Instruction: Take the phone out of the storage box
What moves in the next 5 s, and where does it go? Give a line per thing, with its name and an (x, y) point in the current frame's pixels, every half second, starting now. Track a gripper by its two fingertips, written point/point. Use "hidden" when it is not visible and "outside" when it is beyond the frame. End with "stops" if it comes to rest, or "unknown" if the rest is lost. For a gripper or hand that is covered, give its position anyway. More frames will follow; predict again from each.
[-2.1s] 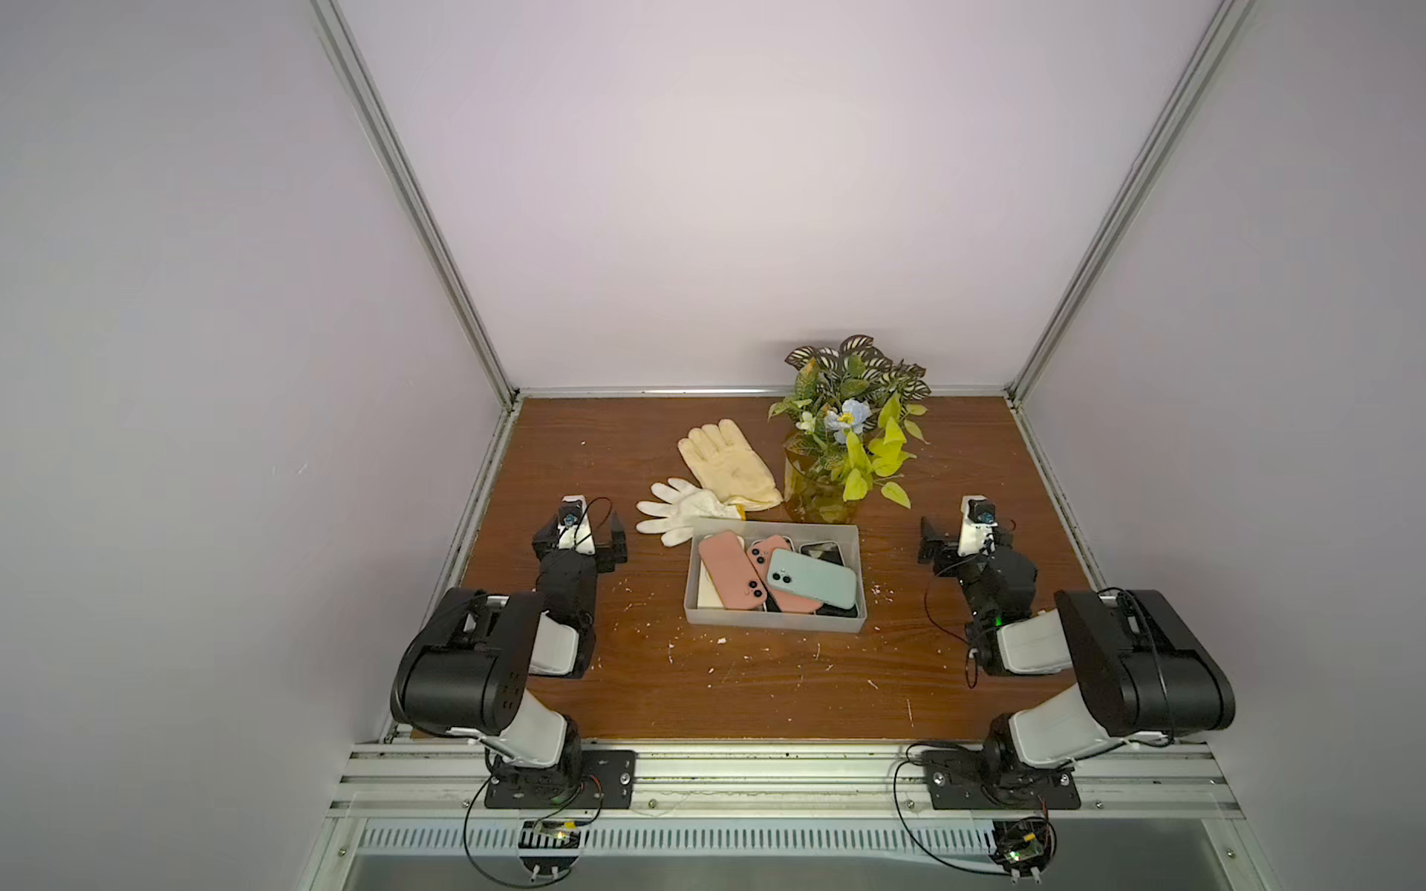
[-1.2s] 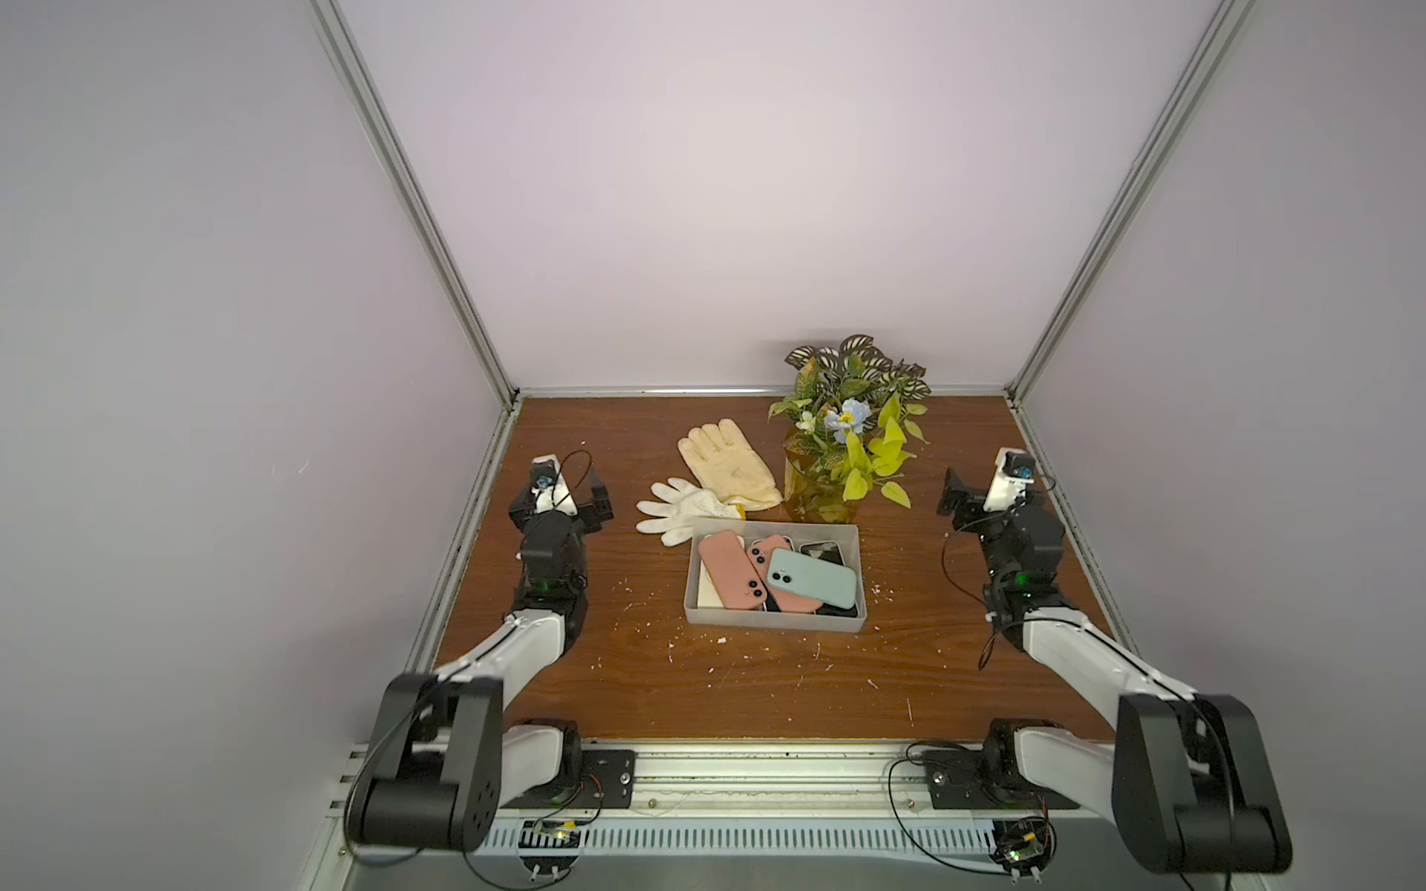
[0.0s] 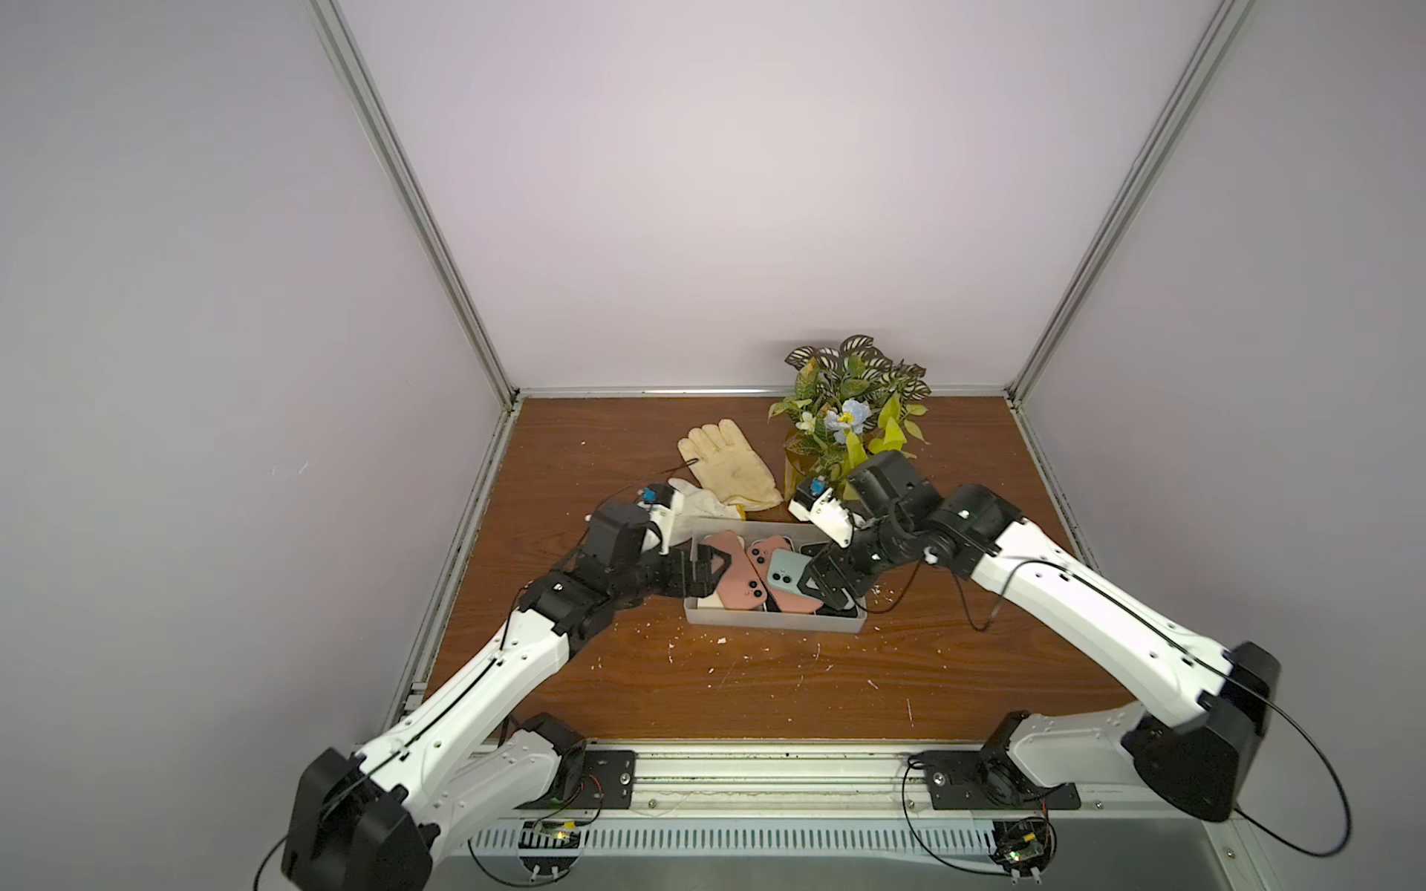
light blue phone: (813, 579) (813, 579) (813, 579) (813, 572) (813, 568) (812, 566) (807, 559) (785, 527) (764, 521) (762, 532) (755, 536)
robot's left gripper: (681, 553)/(727, 556) (696, 548)/(747, 560) (673, 552)/(725, 561) (671, 553)/(723, 564) (672, 557)/(723, 569) (676, 555)/(727, 572) (674, 554)/(725, 570) (701, 532)/(734, 524) (714, 534)/(740, 525) (730, 516)/(738, 511) (732, 515)/(734, 513)
robot's right gripper: (801, 584)/(831, 552) (787, 602)/(810, 569) (789, 592)/(811, 560) (791, 579)/(809, 554) (788, 579)/(815, 545) (795, 580)/(821, 554) (792, 575)/(816, 552) (763, 533)/(786, 503) (747, 539)/(767, 504) (747, 554)/(765, 515) (745, 555)/(764, 516)

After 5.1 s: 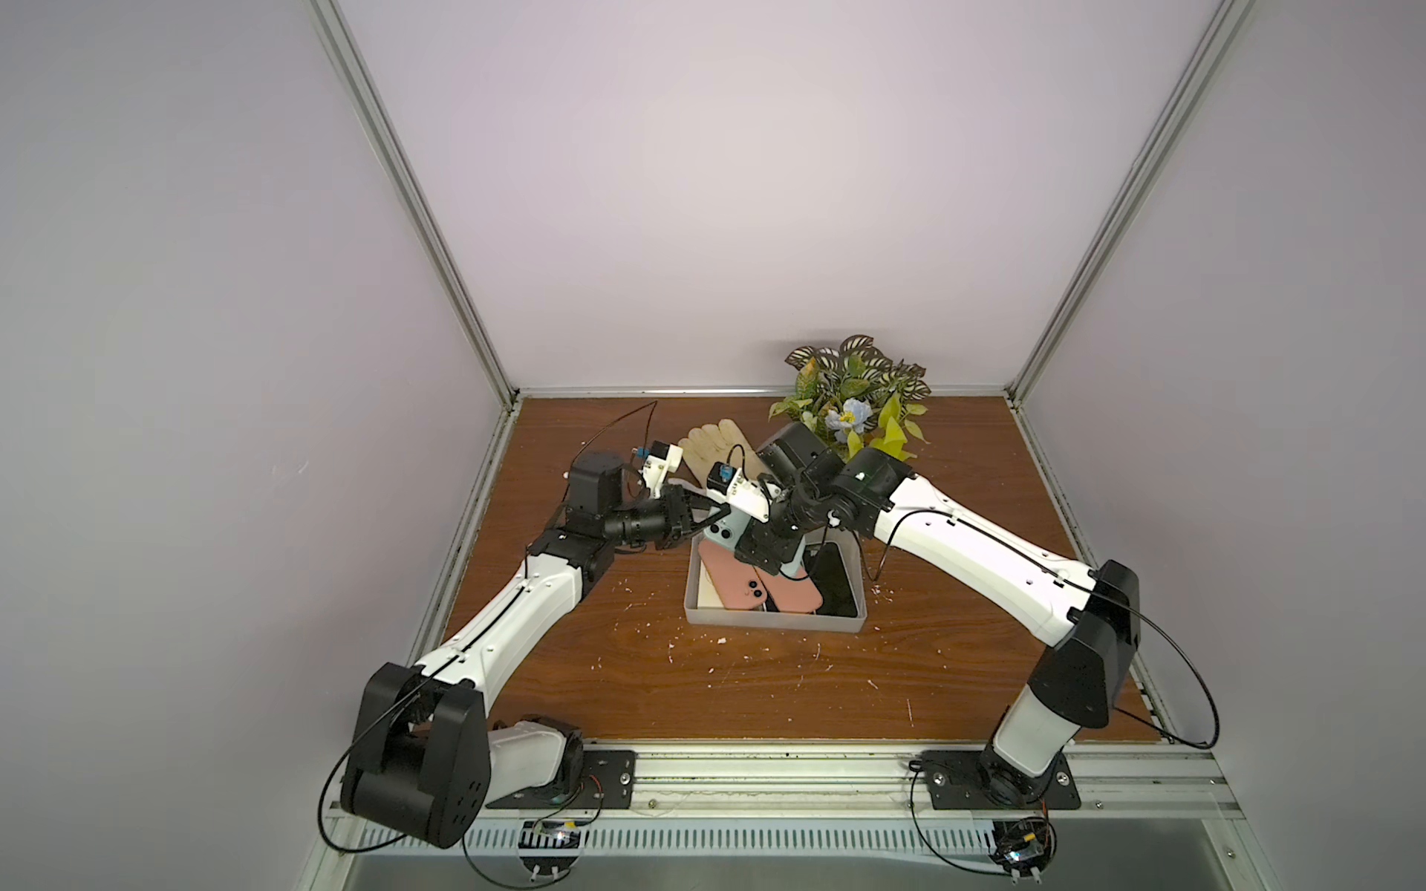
light blue phone: (753, 537) (717, 538) (683, 544) (635, 553) (643, 562) stops
pink phone: (784, 575) (784, 575) (784, 575) (784, 575) (786, 575) (791, 573) (793, 572) (793, 569) (792, 552) stops
pink phone: (733, 570) (733, 570) (733, 570) (733, 570) (735, 570) (740, 570) (742, 570) (740, 567) (741, 552) stops
cream phone: (720, 575) (720, 575) (720, 575) (720, 575) (721, 575) (726, 575) (729, 575) (728, 570) (730, 552) stops
gray storage box: (775, 575) (775, 575) (775, 575) (775, 575) (777, 575) (782, 575) (784, 575) (784, 572) (784, 555) (787, 544) (787, 544)
black phone: (778, 577) (778, 577) (778, 577) (778, 577) (779, 577) (784, 577) (787, 577) (786, 573) (787, 556) stops
black phone: (829, 579) (829, 579) (829, 579) (829, 579) (830, 579) (836, 579) (838, 579) (837, 576) (837, 560) (838, 548) (838, 548)
robot's left gripper: (725, 512)/(727, 509) (676, 513)/(678, 511) (649, 530)/(651, 527) (602, 540)/(605, 536) (615, 548)/(619, 545) (622, 565)/(631, 557) (593, 566)/(631, 541) (602, 561)/(644, 535) (612, 561)/(649, 533) stops
robot's right gripper: (740, 553)/(762, 510) (767, 503)/(801, 461) (791, 516)/(827, 479) (795, 535)/(830, 498) (794, 543)/(828, 505) (802, 562)/(837, 528) (799, 603)/(835, 572) (787, 617)/(822, 584) (783, 596)/(817, 561) (796, 580)/(834, 547) (790, 551)/(831, 524)

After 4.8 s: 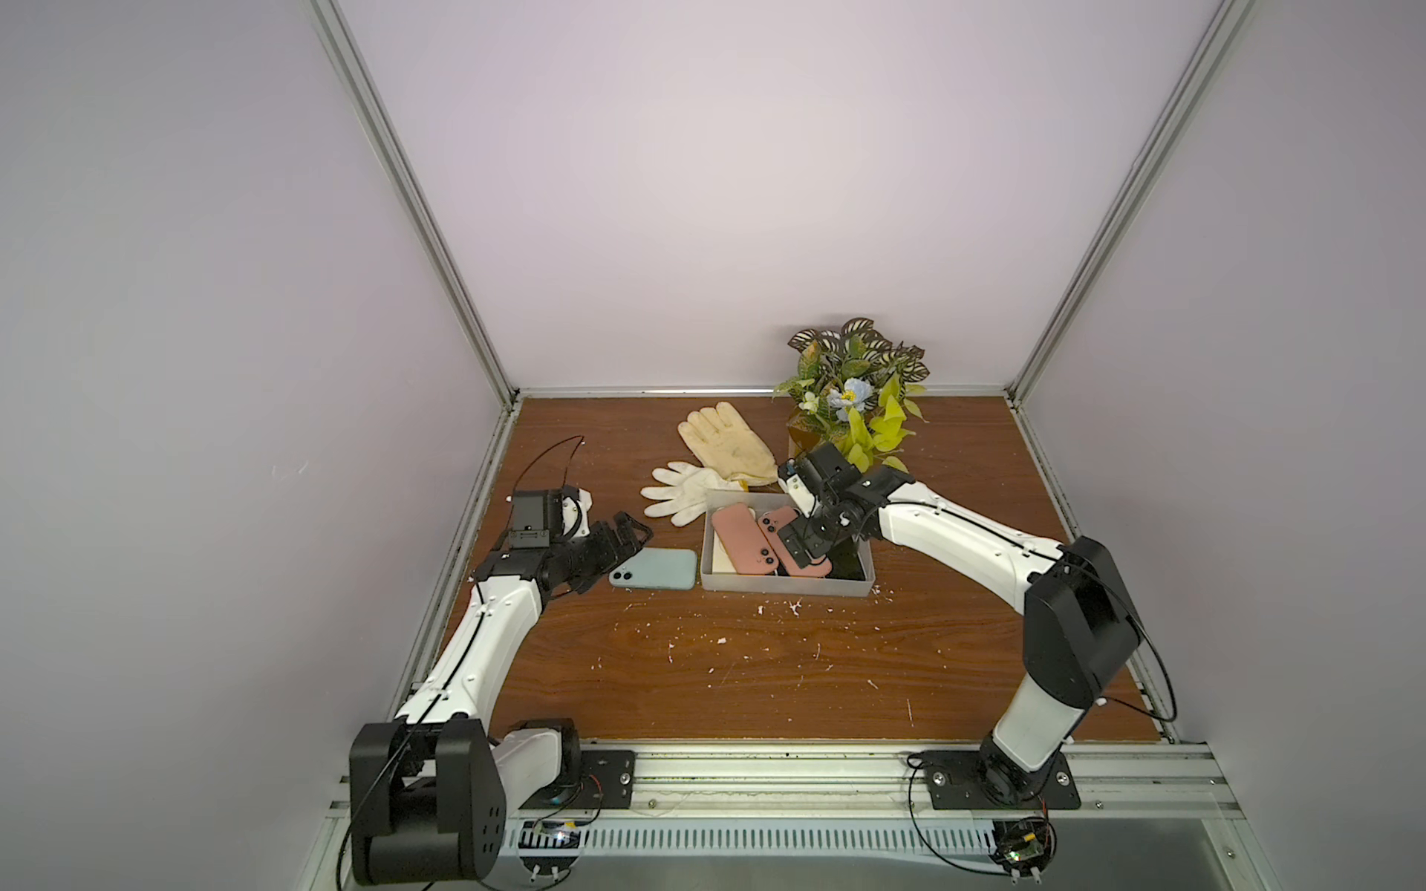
pink phone: (793, 541) (793, 541) (795, 541) (804, 546) (800, 512) (760, 532) (755, 547) (739, 581) (695, 619) (672, 623) (664, 632)
robot's left gripper: (615, 560)/(651, 531) (616, 563)/(652, 535) (616, 563)/(652, 535) (616, 563)/(652, 534) (652, 530)/(677, 504) (714, 507)/(735, 488) (738, 519)/(743, 515) (725, 563)/(727, 561) (663, 607)/(667, 605) (645, 598)/(653, 591) (609, 631)/(652, 599)
robot's right gripper: (791, 546)/(833, 517) (786, 559)/(825, 532) (783, 565)/(821, 539) (795, 564)/(825, 542) (789, 528)/(819, 502) (758, 552)/(782, 520) (754, 561)/(776, 527) (754, 558)/(786, 515) (769, 527)/(807, 491) (769, 542)/(806, 506) (765, 562)/(803, 532)

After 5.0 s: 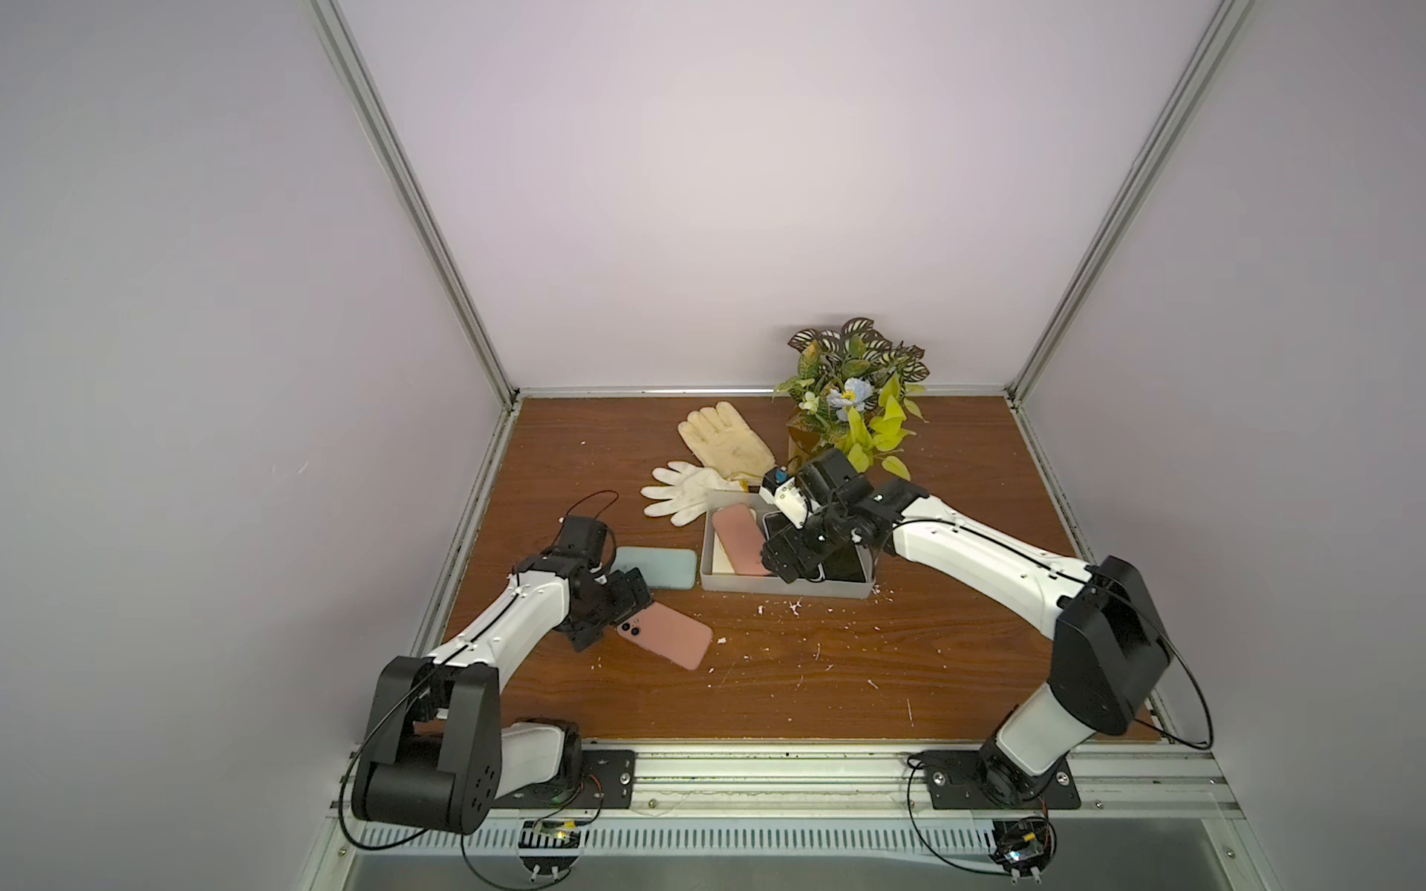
pink phone: (744, 541) (744, 541) (744, 541) (746, 541) (750, 540) (762, 521) (760, 544) (757, 547) (757, 554) (762, 571) (767, 614)
robot's left gripper: (607, 632)/(652, 600) (603, 573)/(648, 543) (633, 532)/(669, 504) (638, 532)/(674, 505) (646, 534)/(679, 506) (673, 535)/(698, 507) (713, 524)/(732, 504) (736, 523)/(743, 513) (741, 535)/(742, 533) (740, 552)/(741, 550) (740, 586)/(741, 584)
robot's right gripper: (764, 562)/(801, 532) (735, 550)/(773, 520) (727, 561)/(764, 531) (726, 558)/(760, 529) (733, 553)/(761, 529) (747, 530)/(774, 500) (752, 561)/(774, 527) (748, 571)/(768, 535) (753, 570)/(774, 534) (751, 575)/(780, 528) (802, 520)/(846, 491)

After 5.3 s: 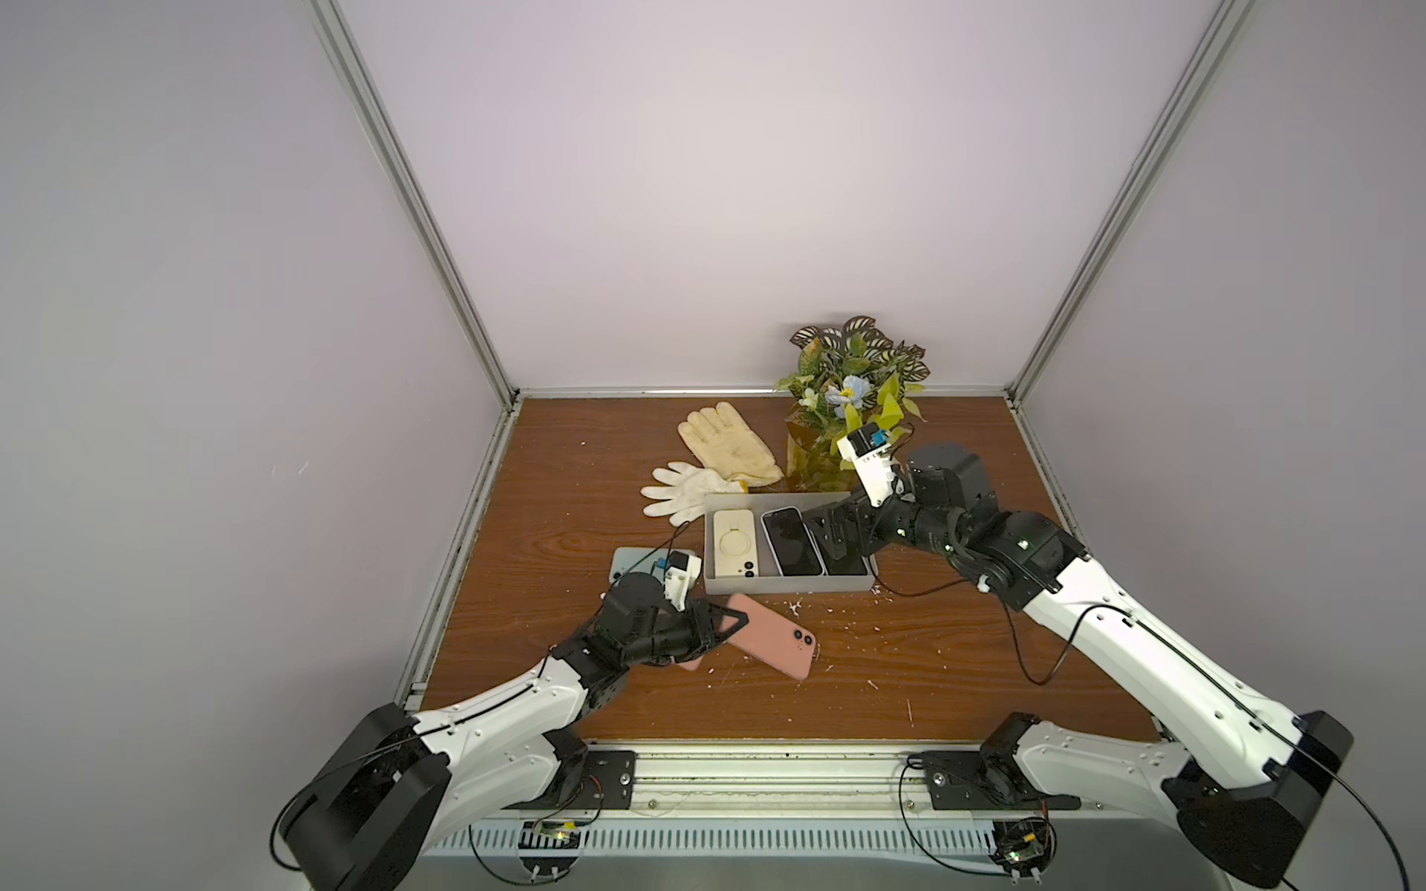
robot's left gripper: (745, 621)/(746, 619) (745, 631)/(747, 629) (744, 652)/(756, 645) (722, 646)/(761, 630) (656, 602)/(704, 584) (636, 608)/(686, 590) stops
robot's right gripper: (803, 515)/(849, 491) (798, 551)/(843, 532) (789, 572)/(835, 557) (761, 556)/(805, 539) (716, 553)/(759, 534) (712, 554)/(759, 540) (708, 561)/(756, 549) (719, 553)/(753, 541) stops

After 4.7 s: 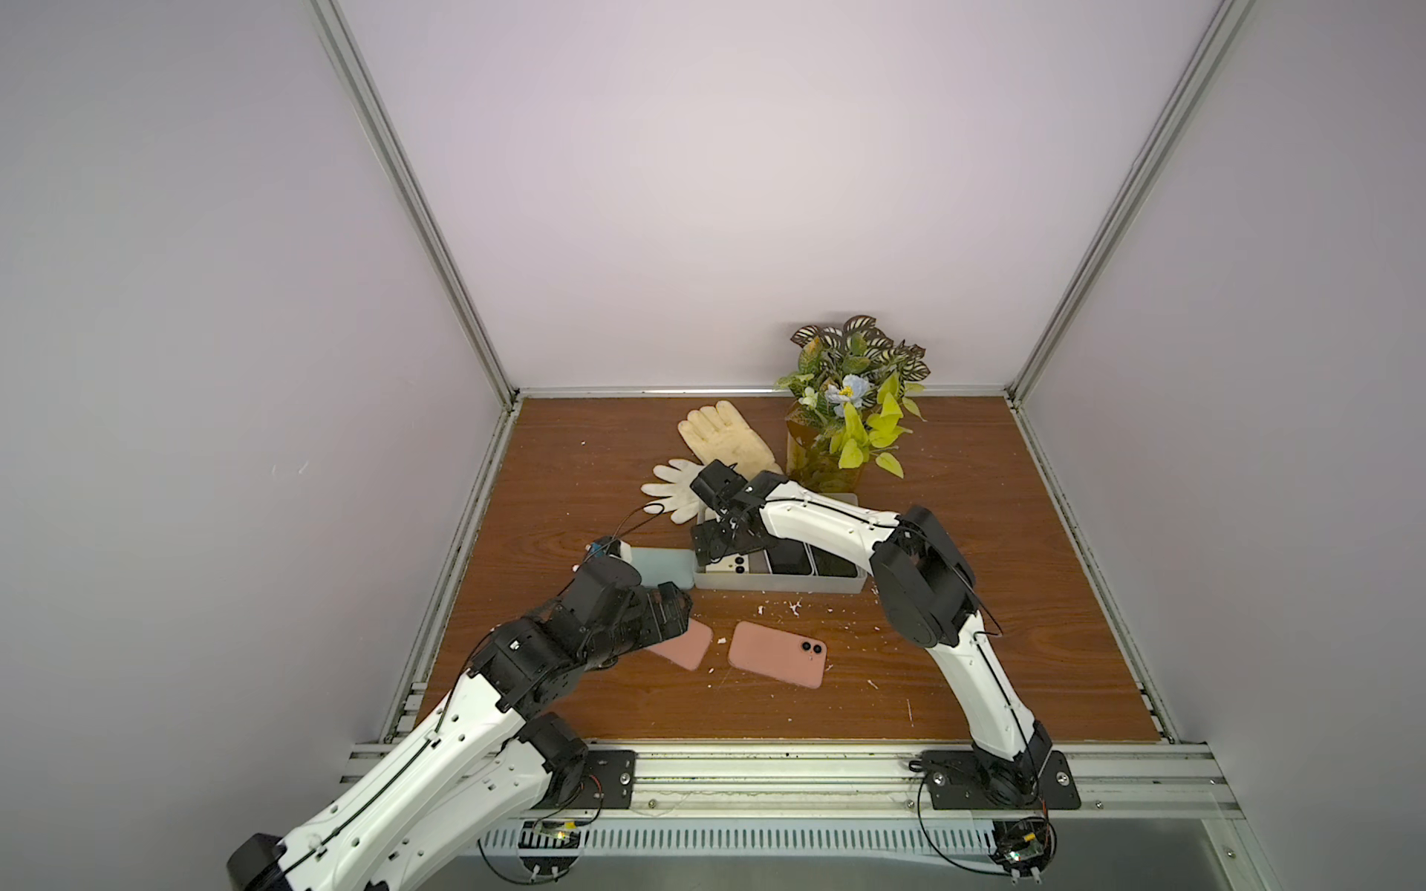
cream phone: (729, 541) (731, 541) (731, 541) (729, 539) (726, 537) (731, 539) (733, 541) (741, 545) (760, 531) (771, 541) (775, 554)
robot's left gripper: (640, 617)/(690, 598) (640, 616)/(690, 597) (641, 616)/(691, 596) (641, 622)/(690, 602) (639, 630)/(685, 607) (641, 632)/(688, 608) (642, 628)/(690, 606) (654, 599)/(701, 577) (678, 561)/(710, 533) (723, 544)/(744, 522) (761, 529)/(764, 526)
robot's right gripper: (704, 552)/(751, 541) (713, 554)/(757, 534) (709, 555)/(755, 541) (701, 542)/(749, 543) (705, 548)/(746, 542) (705, 554)/(750, 543) (710, 551)/(749, 541) (718, 545)/(757, 531) (739, 529)/(777, 507) (760, 549)/(793, 524) (756, 564)/(786, 537)

